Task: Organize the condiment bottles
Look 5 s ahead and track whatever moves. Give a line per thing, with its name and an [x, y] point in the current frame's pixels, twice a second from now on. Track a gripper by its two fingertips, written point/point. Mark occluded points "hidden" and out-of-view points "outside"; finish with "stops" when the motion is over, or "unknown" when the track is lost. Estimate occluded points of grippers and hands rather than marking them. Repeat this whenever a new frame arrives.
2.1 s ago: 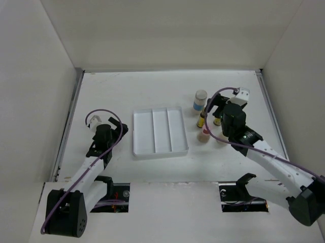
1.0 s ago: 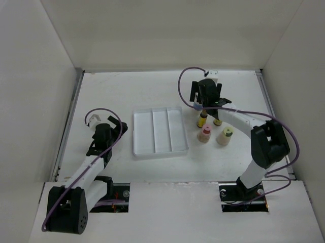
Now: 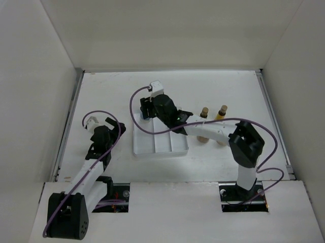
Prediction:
yellow-label brown bottle: [202, 118] hidden [202, 118] [203, 116] [191, 113] [164, 112] [163, 114] stops
yellow-label brown bottle: [220, 115] [220, 115] [220, 115] [220, 115] [220, 115] [220, 115] [220, 115] [220, 115] [218, 114] [198, 108] [176, 112]
robot's right gripper: [141, 107]/[152, 103] [140, 110]/[155, 104] [200, 99]/[214, 100] [202, 108]/[207, 108] [190, 97]/[196, 97] [159, 104]/[164, 103] [164, 103]/[177, 100] [219, 100]/[232, 104] [220, 106]/[226, 108] [191, 92]/[197, 92] [172, 105]/[177, 104]

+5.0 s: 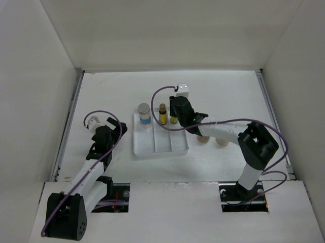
pink-capped spice shaker: [205, 134] [205, 134] [205, 134] [191, 132] [156, 136] [146, 142] stops
yellow-capped spice shaker: [224, 136] [224, 136] [224, 136] [224, 136] [224, 136] [224, 136] [224, 136] [220, 135] [189, 130] [177, 134] [177, 135]
robot's right gripper: [172, 106]/[177, 105] [181, 101]/[196, 102] [201, 123]/[216, 125] [193, 125]/[203, 125] [138, 132]/[147, 128] [141, 137]/[155, 131] [219, 121]/[234, 127] [222, 129]/[231, 133] [184, 121]/[194, 120] [174, 128]/[184, 127] [175, 125]/[192, 123]

